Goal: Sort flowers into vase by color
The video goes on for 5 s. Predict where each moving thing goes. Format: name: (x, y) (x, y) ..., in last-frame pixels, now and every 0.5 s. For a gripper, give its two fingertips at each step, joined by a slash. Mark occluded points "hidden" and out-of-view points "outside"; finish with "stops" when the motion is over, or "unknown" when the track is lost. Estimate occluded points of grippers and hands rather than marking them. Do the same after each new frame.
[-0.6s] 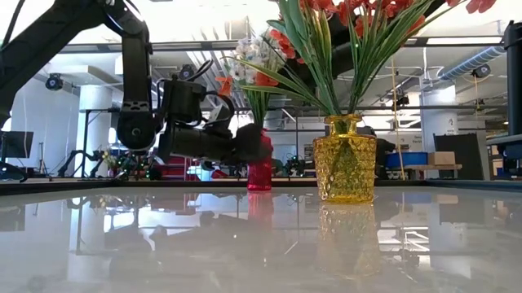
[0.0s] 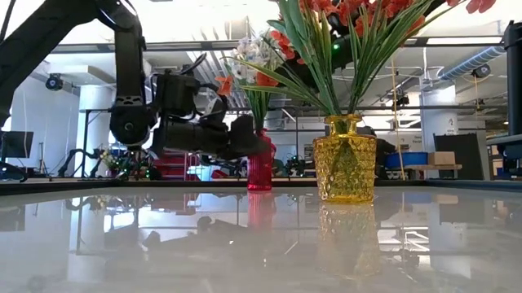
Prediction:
robot's left gripper: (254, 151)/(269, 145) (236, 135)/(251, 128) (224, 118)/(232, 105) (207, 79)/(209, 62) (162, 33)/(158, 28) (121, 26)/(121, 26) (124, 52)/(124, 52) (134, 71)/(134, 71) (135, 75)/(135, 75) (136, 79)/(136, 79) (137, 84)/(137, 84)
robot's right gripper: (273, 75)/(276, 83) (276, 70)/(280, 77) (294, 65)/(298, 72) (316, 42)/(319, 49) (340, 24)/(337, 34) (362, 26)/(355, 39) (376, 38)/(367, 49) (400, 38)/(388, 48) (427, 21)/(410, 32) (430, 34)/(411, 44) (426, 43)/(408, 53)

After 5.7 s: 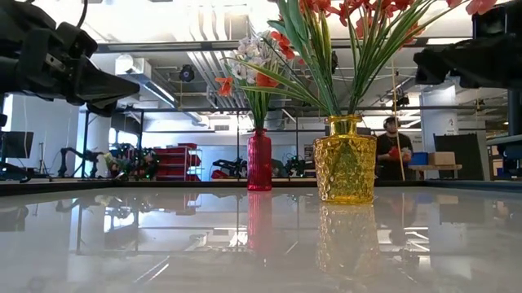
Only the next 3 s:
robot's right gripper: (437, 67)/(413, 71) (506, 48)/(459, 54) outside/(486, 51) outside/(501, 33) stops

